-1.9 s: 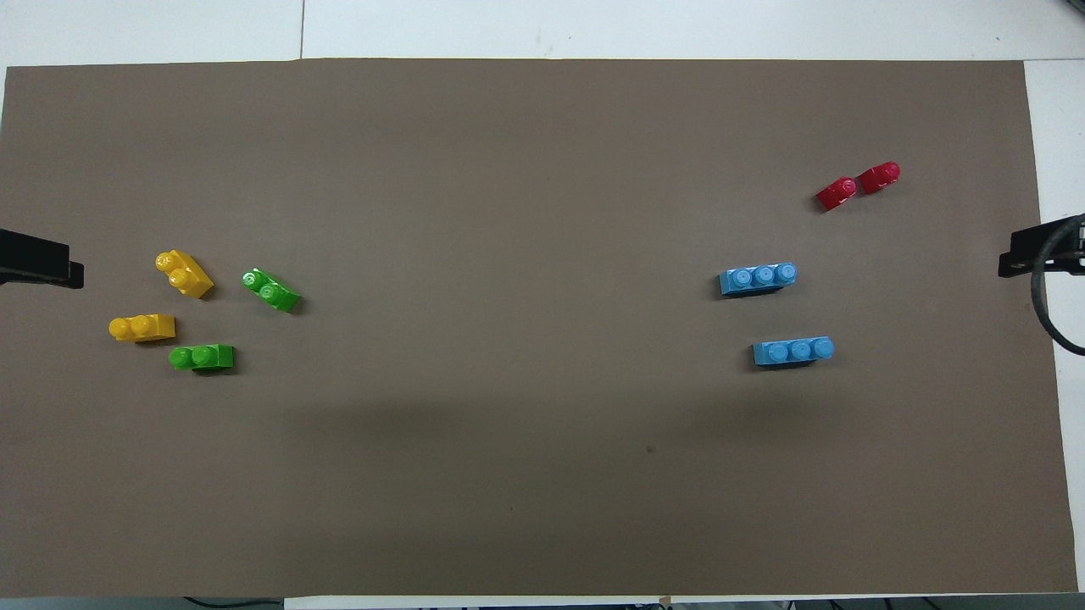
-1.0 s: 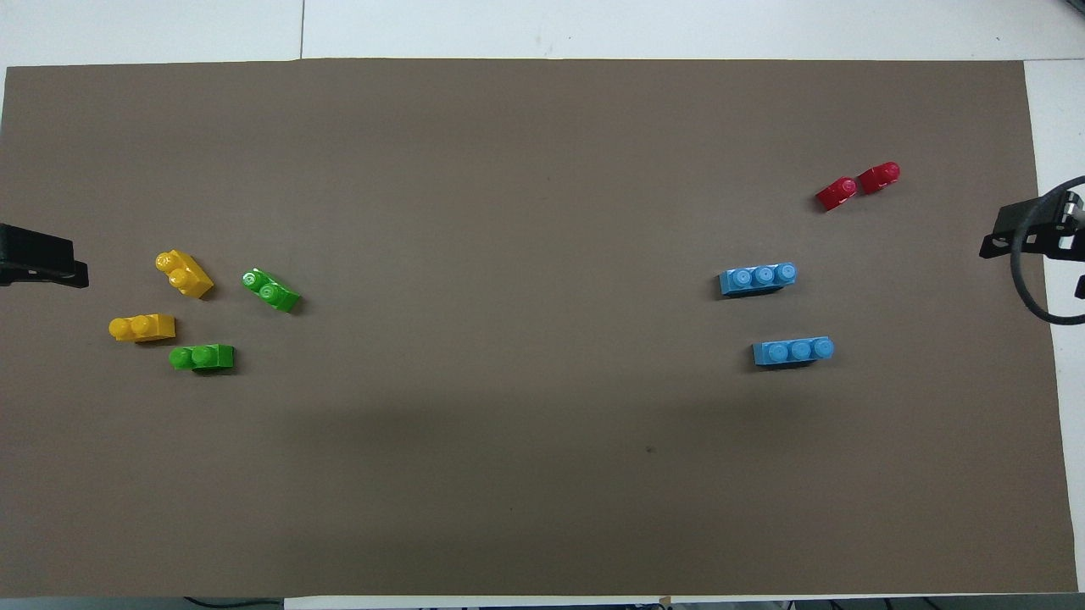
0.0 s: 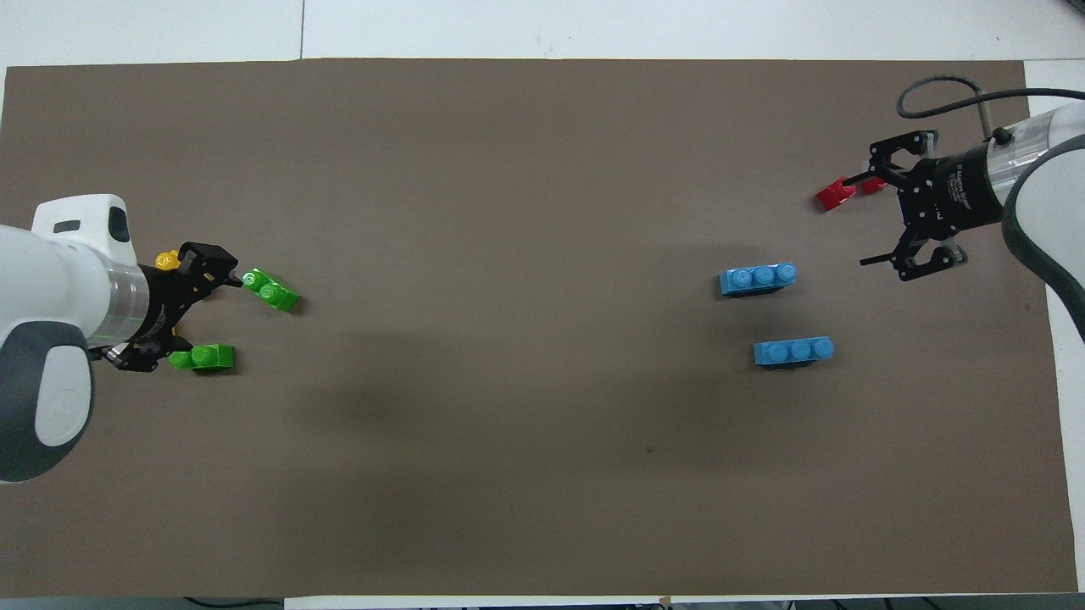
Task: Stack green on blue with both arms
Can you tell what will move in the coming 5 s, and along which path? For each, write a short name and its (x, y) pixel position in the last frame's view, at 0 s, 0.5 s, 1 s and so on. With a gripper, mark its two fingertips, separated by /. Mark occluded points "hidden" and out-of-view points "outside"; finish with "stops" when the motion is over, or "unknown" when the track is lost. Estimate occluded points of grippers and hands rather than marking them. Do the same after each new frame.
green toy brick: (270, 290) (270, 290) (270, 290) (270, 290) (271, 291) (268, 298) (264, 291) (265, 256) (294, 235) (332, 243) (399, 266)
blue toy brick: (758, 278) (758, 278) (758, 278) (758, 278) (758, 278) (758, 278) (758, 278) (755, 280) (718, 270) (635, 272) (569, 285)
robot's left gripper: (233, 279)/(187, 338) (271, 271)/(237, 326) (270, 264)/(238, 319) (273, 267)/(243, 320) (275, 268)/(247, 317) (264, 280)/(254, 299) (263, 274)/(253, 293) (252, 238)/(246, 261) (279, 218)/(278, 245) (322, 230)/(322, 258) (387, 253)/(389, 282)
robot's right gripper: (862, 257)/(846, 186) (823, 287)/(805, 222) (814, 299)/(798, 236) (811, 301)/(795, 239) (800, 296)/(786, 237) (787, 299)/(773, 241) (777, 296)/(766, 245) (770, 288)/(762, 263) (733, 274)/(727, 252) (647, 281)/(643, 257) (574, 295)/(573, 272)

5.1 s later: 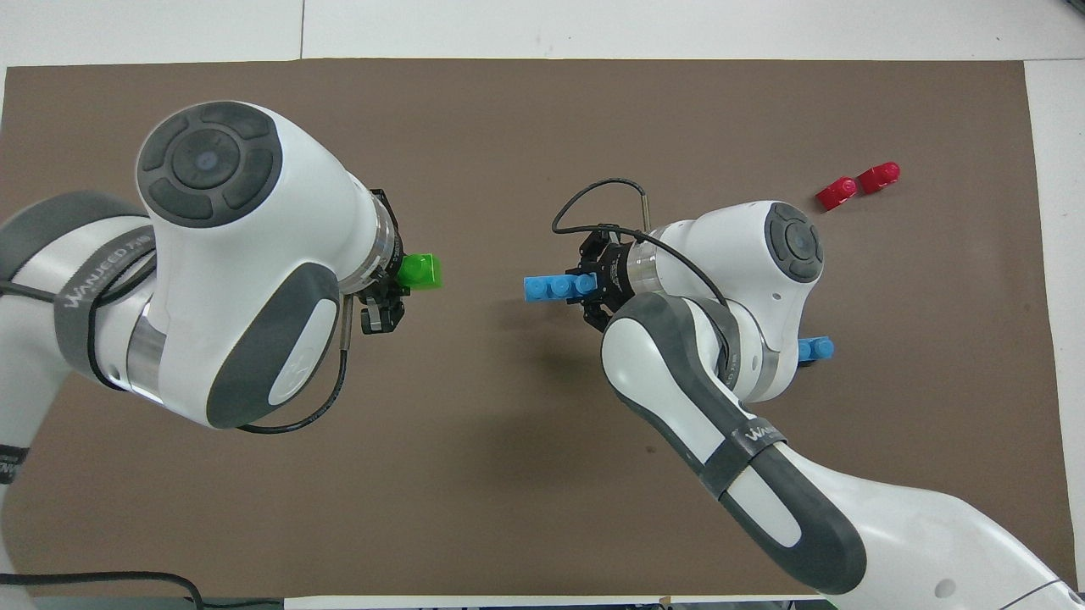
green toy brick: (412, 271) (453, 300) (481, 313) (492, 317) hidden hidden hidden hidden hidden hidden hidden
blue toy brick: (559, 288) (551, 295) (541, 298) (538, 300) (537, 300) (537, 300) (537, 300) hidden hidden hidden hidden
robot's left gripper: (397, 259)/(400, 287) (448, 296)/(451, 323) (468, 302)/(472, 328) (478, 307)/(481, 333) (487, 299)/(490, 323) (500, 291)/(504, 315) (506, 280)/(510, 303) (510, 280)/(514, 303) (512, 272)/(515, 295) (514, 277)/(517, 300) (515, 284)/(518, 307)
robot's right gripper: (573, 298)/(572, 274) (567, 305)/(566, 283) (554, 309)/(553, 287) stops

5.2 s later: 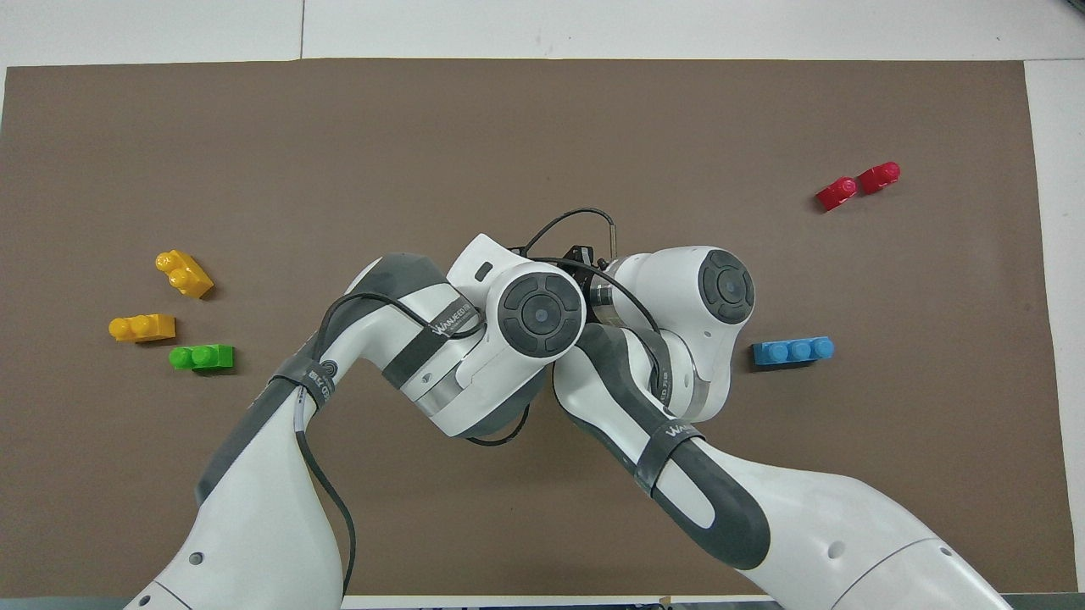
robot's left gripper: (515, 284)/(518, 307) (508, 276)/(514, 317) (477, 245)/(485, 309) (397, 210)/(394, 280) (338, 197)/(310, 262) (254, 201)/(196, 251) (167, 240)/(83, 269) (118, 275)/(21, 299) (102, 280)/(1, 291) stops
robot's right gripper: (550, 309)/(550, 287) (550, 309)/(550, 287) (552, 316)/(552, 285) (559, 323)/(559, 268) (604, 292)/(606, 229) (724, 279)/(694, 216) (882, 276)/(811, 243) (1004, 291)/(912, 281) (1041, 287)/(945, 285) (1067, 285)/(965, 284) (1076, 280)/(973, 275)

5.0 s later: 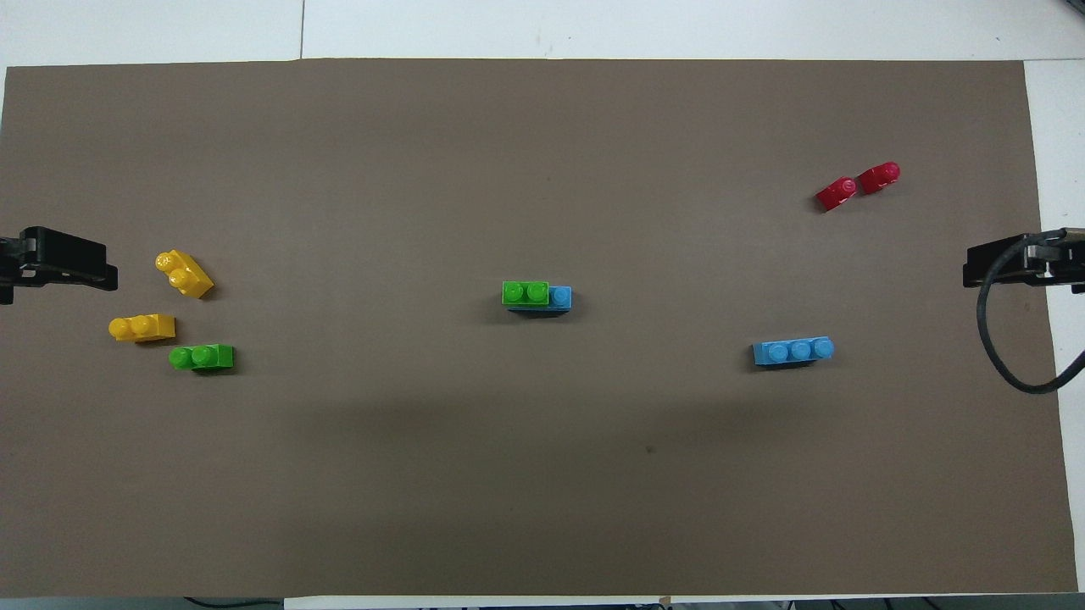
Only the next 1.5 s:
robot's right gripper: (1076, 280)/(973, 275) (1067, 281)/(967, 274) (1051, 282)/(954, 274) (1050, 284)/(953, 274)

